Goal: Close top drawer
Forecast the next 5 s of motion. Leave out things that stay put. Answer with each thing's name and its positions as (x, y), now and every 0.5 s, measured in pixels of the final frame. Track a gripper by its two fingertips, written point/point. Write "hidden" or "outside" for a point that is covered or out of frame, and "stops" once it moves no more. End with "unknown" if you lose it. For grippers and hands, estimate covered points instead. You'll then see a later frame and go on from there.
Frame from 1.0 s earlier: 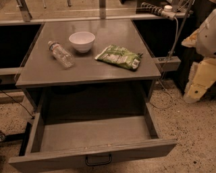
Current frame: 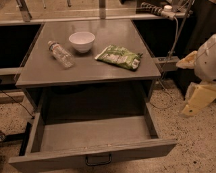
robot gripper with yellow fingers: (177, 65)/(182, 115) (172, 88)/(174, 113) (170, 108)/(170, 112) (168, 111)/(169, 115) (166, 115)/(167, 119) (157, 129)/(159, 134) (147, 145)/(148, 150) (139, 154)/(140, 159) (135, 156)/(138, 162) (133, 153)/(134, 160) (133, 153)/(136, 165)

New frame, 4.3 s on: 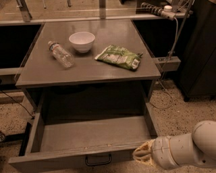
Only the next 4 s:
gray drawer with black handle: (94, 128) (94, 128) (94, 128) (94, 125) (93, 116) (93, 106) (92, 103) (92, 99) (92, 96)
robot gripper with yellow fingers: (133, 153)/(134, 158) (133, 153)/(135, 163) (133, 152)/(136, 168) (132, 147)/(136, 167) (130, 134)/(132, 155) (128, 120)/(129, 142) (125, 115)/(125, 121) (126, 110)/(127, 122) (127, 103)/(129, 134)

